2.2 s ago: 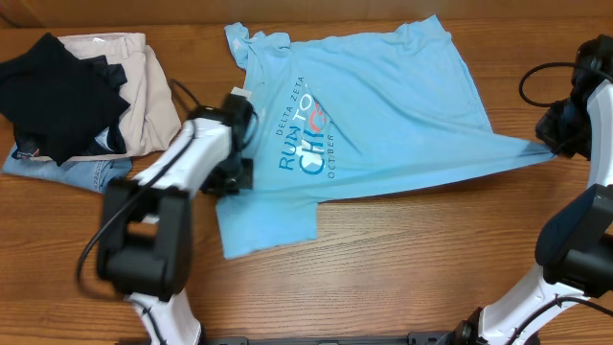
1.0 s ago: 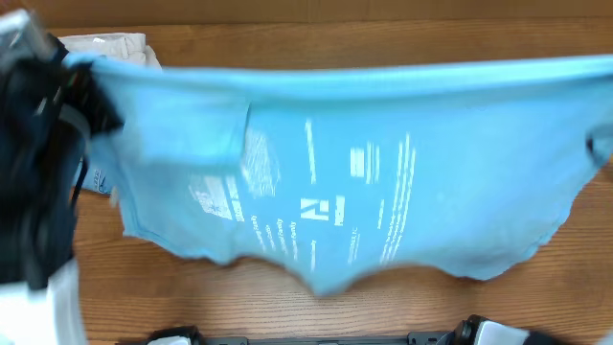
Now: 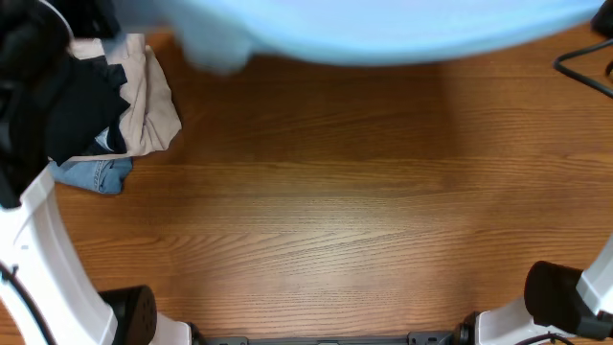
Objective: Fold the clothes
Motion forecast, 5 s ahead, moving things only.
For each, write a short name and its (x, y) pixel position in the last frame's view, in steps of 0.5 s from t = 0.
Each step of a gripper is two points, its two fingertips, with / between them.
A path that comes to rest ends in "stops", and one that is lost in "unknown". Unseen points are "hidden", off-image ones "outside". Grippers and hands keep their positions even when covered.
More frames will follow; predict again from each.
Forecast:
light blue T-shirt: (354, 23) (346, 67) (338, 111) (330, 155) (326, 163) (323, 148) (322, 142) stops
robot's left gripper: outside (194, 133)/(195, 133) (199, 193)/(199, 193) (178, 230)/(178, 230) (173, 233)/(173, 233) (178, 189)/(178, 189) (184, 176)/(184, 176) (186, 179)/(186, 179) (185, 172)/(185, 172) (183, 164)/(184, 163) (182, 161)/(184, 160)
robot's right gripper: outside (529, 132)/(530, 132) (536, 185)/(536, 185) (539, 219)/(539, 219) (545, 215)/(546, 215) (529, 194)/(529, 195) (516, 170)/(517, 170) (500, 156)/(500, 156) stops

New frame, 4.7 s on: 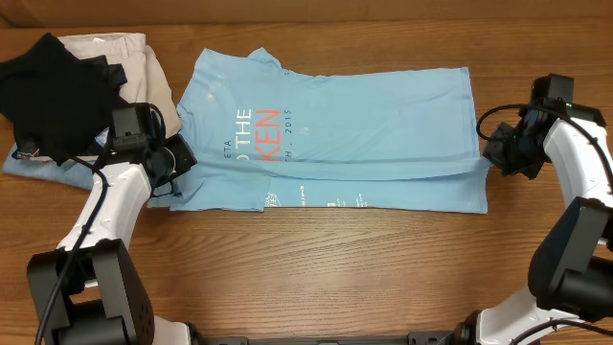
robot's left gripper: (182, 159)/(183, 158) (182, 162)/(184, 161) (183, 163)/(184, 162) (179, 175)/(196, 164) (170, 177)/(189, 165) (177, 179)/(188, 174) (188, 170)/(189, 170) (175, 161)/(175, 161) (167, 157)/(167, 156) (166, 155)/(168, 153) (161, 159)/(176, 145)
robot's right gripper: (495, 162)/(495, 162) (486, 155)/(486, 156) (477, 156)/(480, 157) (483, 157)/(486, 158) (482, 160)/(485, 161) (482, 160)/(485, 161) (482, 160)/(485, 162) (483, 160)/(486, 161) (483, 158)/(487, 159) (484, 157)/(487, 159) (478, 163)/(481, 164)

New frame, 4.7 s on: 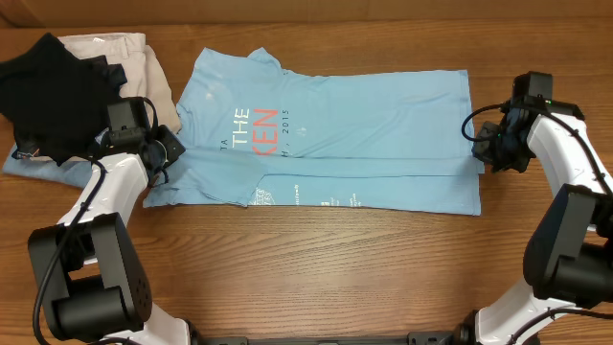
light blue T-shirt: (316, 138) (316, 138) (316, 138) (316, 138) (316, 138) (316, 138) (316, 138) (316, 137) (316, 137) (316, 143) (317, 161)
robot's left gripper: (165, 152)/(166, 151) (183, 166)/(199, 153) (235, 171)/(257, 168) (245, 175)/(264, 178) (252, 176)/(256, 177) (255, 156)/(256, 156) (249, 145)/(250, 145) (244, 148)/(252, 148) (232, 174)/(243, 174) (220, 185)/(244, 183) (214, 213)/(238, 210)
robot's right gripper: (483, 158)/(487, 159) (470, 173)/(473, 175) (464, 177)/(467, 178) (464, 177)/(467, 178) (464, 177)/(467, 178) (462, 176)/(467, 178) (460, 166)/(467, 169) (460, 157)/(468, 160) (458, 172)/(467, 176) (456, 186)/(465, 190) (464, 214)/(472, 218)

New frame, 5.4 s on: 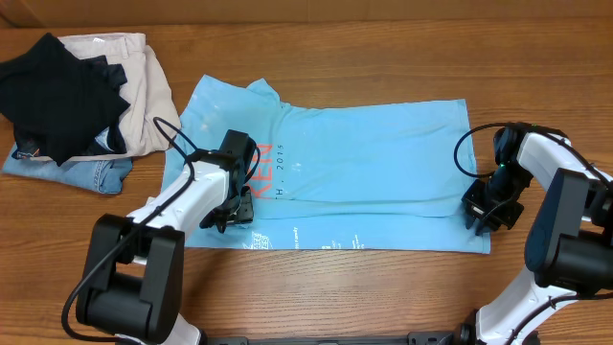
robot's left gripper: (213, 224)/(237, 221) (204, 173)/(245, 169) (163, 96)/(201, 90) (183, 111)/(215, 109) (175, 131)/(206, 128) (181, 128)/(210, 123) (196, 124)/(197, 124) (199, 132)/(199, 132) stops
robot's right gripper: (471, 230)/(478, 234) (500, 190)/(514, 199) (498, 188)/(512, 197) (496, 189)/(510, 198) (496, 190)/(510, 199) (496, 189)/(510, 198) (497, 185)/(511, 194) (472, 152)/(489, 159) (454, 99)/(481, 105) (445, 103)/(474, 109) (457, 105)/(461, 106)

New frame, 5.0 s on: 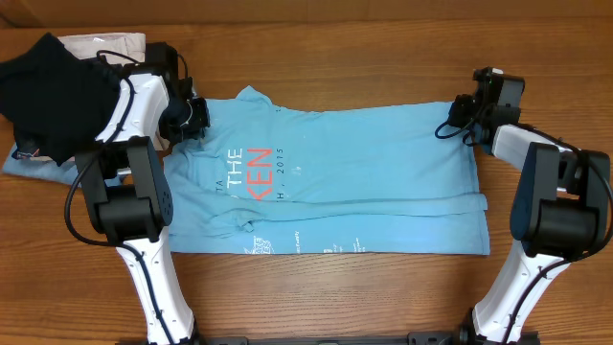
light blue T-shirt: (318, 179) (318, 179) (322, 182) (318, 193) (316, 199) stops
robot's left gripper: (202, 135)/(202, 134) (201, 133)/(201, 133) (192, 125)/(192, 125) (178, 144)/(179, 144) (168, 150)/(168, 150) (189, 148)/(190, 148) stops
robot's right gripper: (457, 105)/(461, 106) (470, 109)/(470, 109) (489, 106)/(489, 106) (491, 149)/(494, 150) (498, 167)/(502, 169) (483, 162)/(494, 167) (467, 167)/(479, 172) (462, 164)/(474, 169) (458, 169)/(468, 173) stops

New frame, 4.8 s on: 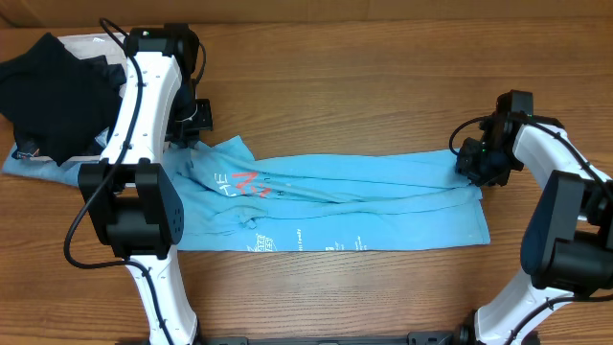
light blue T-shirt: (315, 200) (315, 200) (315, 200) (315, 200) (315, 200) (315, 200) (317, 202) (320, 206) (323, 209) stops
robot's left gripper: (190, 147)/(190, 147) (190, 146)/(190, 146) (190, 146)/(190, 146) (190, 146)/(190, 146) (190, 146)/(190, 146) (187, 150)/(188, 150) (181, 151)/(181, 151) (181, 166)/(181, 166) (184, 174)/(185, 174) (184, 189)/(184, 189) (183, 212)/(184, 212)
robot's right gripper: (458, 172)/(469, 176) (460, 167)/(471, 172) (456, 166)/(467, 170) (457, 165)/(468, 169) (461, 168)/(465, 169) (465, 178)/(466, 178) (488, 174)/(489, 174) (501, 191)/(502, 192) (522, 203)/(522, 203) (526, 204)/(526, 204) (514, 205)/(514, 205)

